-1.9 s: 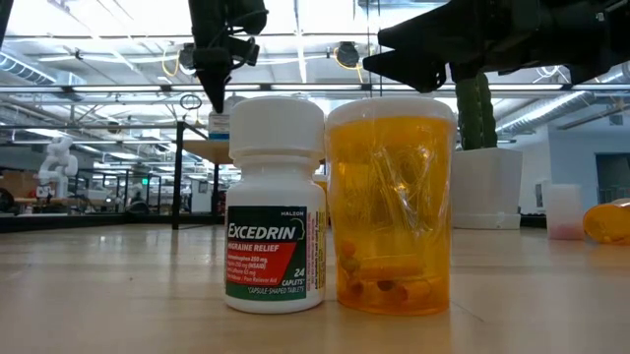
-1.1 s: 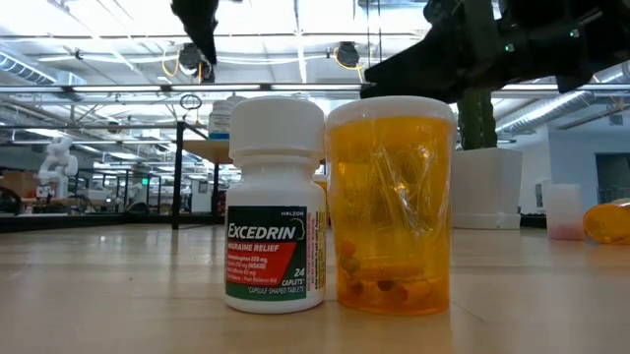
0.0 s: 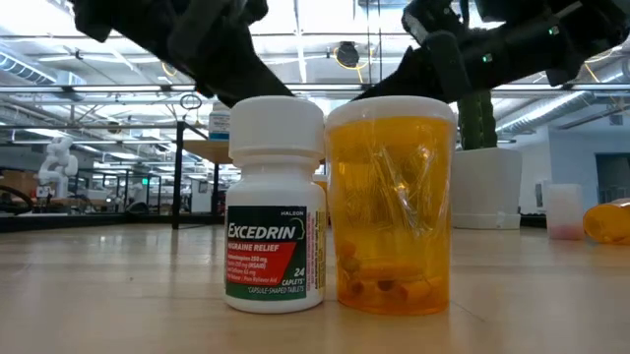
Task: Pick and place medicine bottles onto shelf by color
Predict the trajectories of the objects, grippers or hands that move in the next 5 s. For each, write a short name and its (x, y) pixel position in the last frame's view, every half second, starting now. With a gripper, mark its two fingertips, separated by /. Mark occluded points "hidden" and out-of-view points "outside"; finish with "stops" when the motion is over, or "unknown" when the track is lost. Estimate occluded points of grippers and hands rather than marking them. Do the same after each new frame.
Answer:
small orange pill bottle: (315, 208) (315, 208) (315, 208) (315, 208) (315, 208) (315, 208) (315, 208) (314, 188) (312, 136) (309, 85) (299, 80)
robot's left gripper: (301, 120)/(301, 112) (322, 175)/(327, 184) (321, 174)/(327, 184) (318, 182)/(323, 192) (319, 185)/(322, 192) (319, 184)/(323, 193) (320, 180)/(325, 189) (315, 188)/(319, 193) (325, 148)/(331, 145) (309, 63)/(321, 58) (287, 67)/(300, 65)
robot's right gripper: (349, 111)/(353, 116) (363, 120)/(368, 125) (362, 116)/(366, 121) (362, 115)/(366, 121) (362, 115)/(366, 120) (361, 98)/(362, 112) (365, 95)/(362, 112) (362, 95)/(361, 110) (360, 94)/(359, 108) (363, 104)/(362, 116) (363, 104)/(362, 116)

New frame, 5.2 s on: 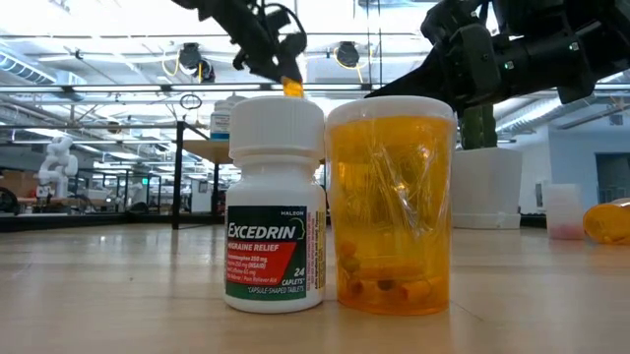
robot's left gripper: (289, 84)/(302, 84) (281, 118)/(294, 120) (276, 124)/(290, 126) (276, 124)/(290, 127) (276, 125)/(291, 128) (283, 95)/(297, 102) (283, 109)/(290, 120) (275, 114)/(282, 126) (279, 110)/(287, 121) (312, 95)/(316, 98) (309, 148)/(310, 144)

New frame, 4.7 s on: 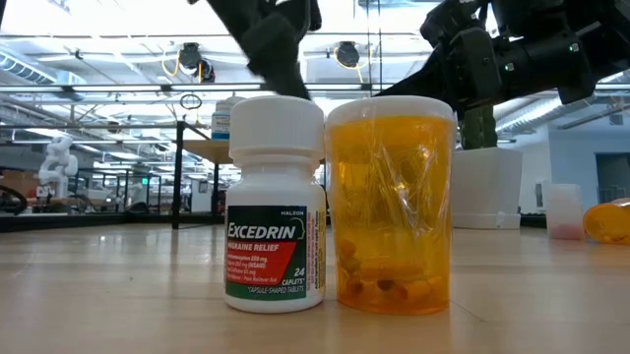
robot's left gripper: (313, 115)/(313, 112) (307, 160)/(308, 156) (303, 185)/(306, 184) (319, 150)/(321, 144) (311, 67)/(315, 65) (279, 116)/(284, 116) (280, 119)/(284, 120) (277, 119)/(280, 122) (270, 119)/(274, 125) (271, 105)/(276, 110) (275, 58)/(282, 51)

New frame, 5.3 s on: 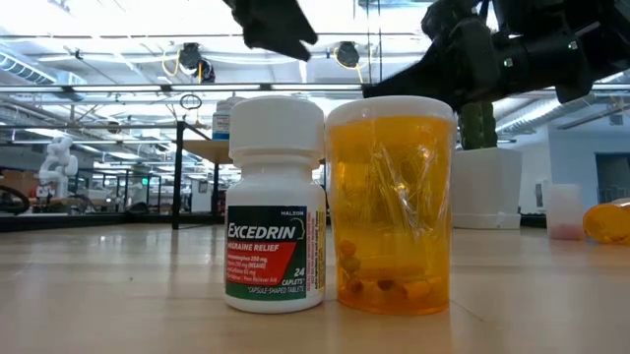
large orange pill bottle: (391, 205) (391, 205) (391, 205) (391, 205) (397, 188) (374, 125) (310, 81) (286, 99) hidden hidden hidden
robot's left gripper: (311, 61)/(317, 46) (356, 33)/outside (435, 49)/outside (406, 117)/(438, 62) (409, 157)/(425, 145) (398, 96)/(420, 62) (306, 65)/(322, 55) (280, 108)/(295, 105) (277, 111)/(291, 110) (274, 112)/(292, 111) (272, 97)/(288, 95)
robot's right gripper: (362, 96)/(360, 110) (367, 87)/(358, 105) (403, 94)/(378, 116) (411, 93)/(385, 114) (411, 94)/(385, 114) (412, 95)/(385, 114) (415, 106)/(387, 122) (413, 123)/(389, 132) (415, 128)/(390, 134) stops

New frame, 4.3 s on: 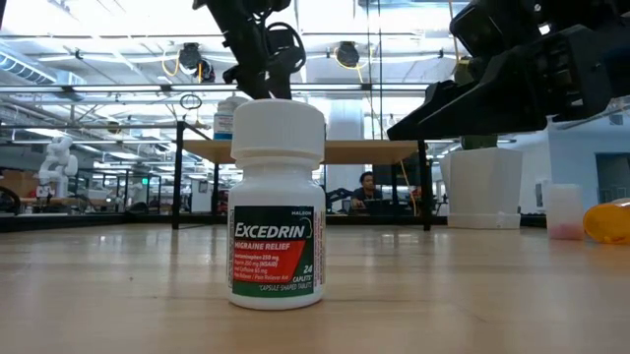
white Excedrin bottle: (278, 206) (277, 206) (277, 206) (277, 206) (277, 206) (277, 206) (276, 206) (288, 161) (308, 86) (321, 65) (319, 113)
robot's left gripper: (275, 111)/(291, 111) (270, 101)/(287, 101) (294, 75)/(307, 65) (252, 105)/(269, 99) (254, 125)/(268, 124) (289, 109)/(304, 107) (313, 83)/(327, 80) (316, 76)/(330, 72) (302, 79)/(314, 79) (233, 10)/outside (224, 47)/(236, 45)
robot's right gripper: (414, 131)/(390, 137) (414, 131)/(390, 137) (418, 135)/(392, 141) (398, 68)/(362, 105) (359, 21)/(326, 60) outside/(319, 54) (274, 93)/(279, 139) (271, 107)/(272, 139) (294, 52)/(289, 76) (312, 39)/(312, 44) (322, 98)/(325, 100)

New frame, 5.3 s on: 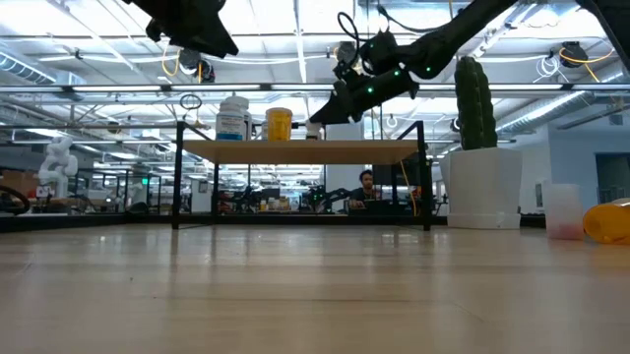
translucent bottle with pink pills: (564, 211) (564, 211) (564, 211) (564, 211) (564, 211) (564, 211) (564, 211) (564, 211) (561, 206) (545, 187) (497, 151)
robot's left gripper: (229, 57)/(240, 55) (231, 58)/(243, 56) (238, 52)/(249, 49) (272, 47)/(277, 41) (391, 60)/(396, 56) (505, 104)/(520, 99) (556, 160)/(588, 160) (551, 184)/(575, 187) (561, 183)/(576, 185) (537, 159)/(552, 157) (482, 109)/(492, 105)
robot's right gripper: (314, 117)/(317, 119) (314, 118)/(317, 121) (313, 118)/(319, 122) (340, 79)/(344, 88) (425, 106)/(422, 116) (455, 100)/(461, 102) (460, 73)/(467, 81) (458, 66)/(466, 73) (458, 66)/(465, 72) (458, 66)/(466, 73) (465, 56)/(472, 62)

